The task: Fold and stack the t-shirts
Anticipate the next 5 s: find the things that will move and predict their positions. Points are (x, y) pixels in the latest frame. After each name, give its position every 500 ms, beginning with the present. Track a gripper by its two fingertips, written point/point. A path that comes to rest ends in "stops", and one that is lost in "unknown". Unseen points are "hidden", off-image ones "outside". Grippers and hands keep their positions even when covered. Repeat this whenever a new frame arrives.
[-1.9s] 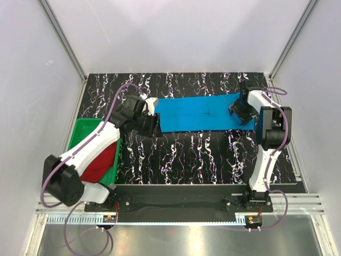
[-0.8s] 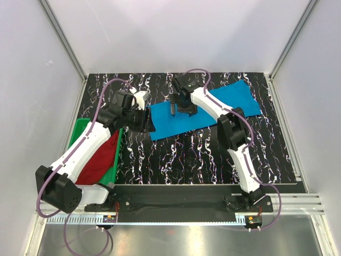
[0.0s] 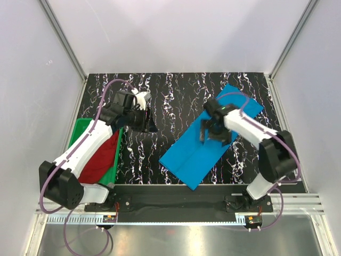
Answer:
blue t-shirt: (211, 136) (208, 136) (203, 135) (191, 131) stops
robot's left gripper: (150, 130)/(157, 131) (152, 130)/(158, 131) (147, 135)/(153, 135) (149, 137)/(156, 138) (154, 157)/(159, 156) (161, 164)/(166, 162) (163, 170)/(170, 168) (165, 172)/(172, 169) (166, 175)/(171, 172) (168, 175)/(168, 175) (166, 178)/(166, 178)
robot's right gripper: (204, 144)/(222, 146) (222, 104)/(234, 111) (199, 97)/(212, 99) (178, 96)/(192, 95) (194, 111)/(209, 112) (206, 169)/(215, 174) (210, 175)/(219, 181) (207, 174)/(216, 180) (207, 174)/(215, 180) (210, 177)/(212, 179) (212, 179)/(212, 179)

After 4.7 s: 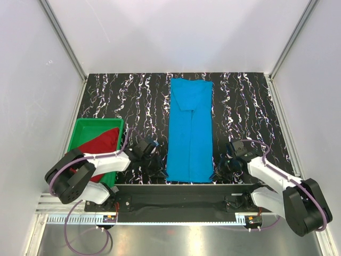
blue t-shirt: (190, 131) (190, 131) (190, 124) (190, 115) stops
robot's left gripper: (167, 176)/(167, 176) (166, 179)/(166, 179) (174, 143)/(174, 143) (172, 121)/(172, 121) (174, 119)/(174, 119) (172, 117)/(172, 117) (171, 116)/(173, 113) (170, 115)/(174, 114) (175, 137)/(176, 136) (171, 143)/(172, 143) (179, 115)/(181, 115)
robot's right gripper: (211, 179)/(211, 179) (212, 182)/(212, 182) (208, 148)/(208, 148) (208, 120)/(208, 120) (210, 120)/(210, 120) (209, 117)/(209, 117) (209, 114)/(210, 115) (213, 117)/(217, 121) (201, 136)/(201, 136) (206, 144)/(206, 144) (205, 117)/(205, 117)

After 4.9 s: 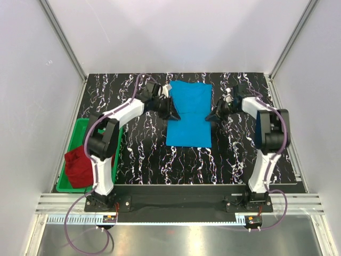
blue t-shirt: (190, 114) (190, 114) (188, 114) (188, 114) (188, 114) (188, 114) (188, 114) (188, 114) (188, 119) (186, 133) (188, 142)
robot's left gripper: (178, 119)/(180, 119) (173, 115)/(175, 114) (161, 117)/(166, 115) (157, 152)/(163, 148) (163, 145)/(168, 141) (163, 145)/(168, 141) (165, 144)/(167, 142) (166, 143)/(166, 143) (167, 144)/(167, 144) (163, 166)/(163, 166) (162, 173)/(162, 173)
robot's right gripper: (206, 119)/(206, 120) (206, 115)/(206, 115) (218, 120)/(224, 125) (205, 149)/(212, 156) (204, 147)/(211, 153) (204, 145)/(210, 152) (204, 143)/(211, 150) (205, 142)/(210, 147) (208, 146)/(208, 146) (209, 164)/(209, 164) (210, 177)/(210, 177)

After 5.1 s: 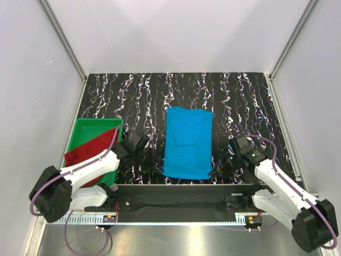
blue t-shirt: (189, 143) (190, 131) (191, 121) (190, 115) (186, 111) (186, 111) (188, 125) (195, 141) stops
robot's left gripper: (163, 171)/(163, 171) (174, 119)/(174, 119) (175, 101)/(175, 101) (169, 99)/(169, 99) (154, 100)/(157, 96) (159, 114)/(163, 112) (148, 131)/(152, 130) (161, 132)/(166, 131) (180, 117)/(185, 117) (183, 117)/(188, 117) (187, 116)/(190, 116)
robot's right gripper: (210, 175)/(210, 175) (208, 129)/(208, 129) (207, 104)/(207, 104) (204, 95)/(205, 96) (207, 87)/(211, 95) (204, 111)/(210, 118) (202, 142)/(203, 142) (211, 148)/(222, 155) (217, 134)/(225, 139) (218, 133)/(224, 136) (219, 133)/(224, 136)

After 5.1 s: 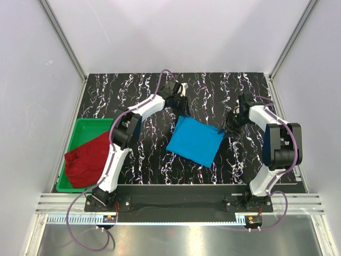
blue t-shirt: (195, 141) (195, 141) (194, 139) (194, 137) (195, 136) stops
robot's left gripper: (188, 116)/(190, 116) (189, 116)/(189, 116) (181, 109)/(181, 109) (178, 110)/(178, 110) (176, 107)/(179, 107) (178, 113)/(181, 113) (179, 142)/(179, 142) (172, 150)/(172, 150) (188, 129)/(188, 129) (187, 140)/(187, 140) (190, 121)/(191, 120)
robot's right gripper: (219, 133)/(224, 136) (221, 133)/(221, 133) (220, 132)/(220, 132) (219, 127)/(219, 127) (219, 123)/(222, 124) (220, 117)/(225, 120) (214, 124)/(214, 124) (217, 122)/(220, 123) (205, 135)/(205, 136) (199, 151)/(199, 151) (211, 133)/(212, 135)

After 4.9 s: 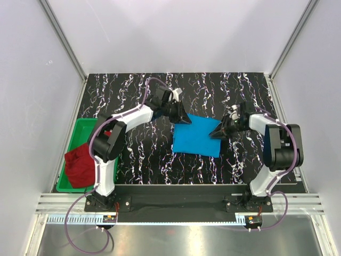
blue t-shirt: (198, 135) (198, 135) (199, 135) (200, 134) (200, 134) (200, 134) (201, 134) (202, 135) (188, 128) (159, 105) (141, 100)
robot's left gripper: (190, 123)/(191, 123) (186, 126)/(188, 125) (180, 114)/(184, 114) (175, 116)/(183, 115) (171, 120)/(185, 122) (175, 118)/(189, 120) (180, 120)/(195, 122) (192, 121)/(192, 121) (176, 115)/(176, 115) (151, 91)/(151, 91) (126, 89)/(126, 89)
robot's right gripper: (209, 135)/(211, 137) (212, 135)/(214, 138) (217, 119)/(217, 119) (215, 119)/(217, 123) (221, 109)/(227, 116) (219, 123)/(226, 130) (217, 125)/(224, 131) (218, 125)/(224, 131) (217, 128)/(224, 134) (216, 130)/(222, 137) (214, 130)/(220, 138)

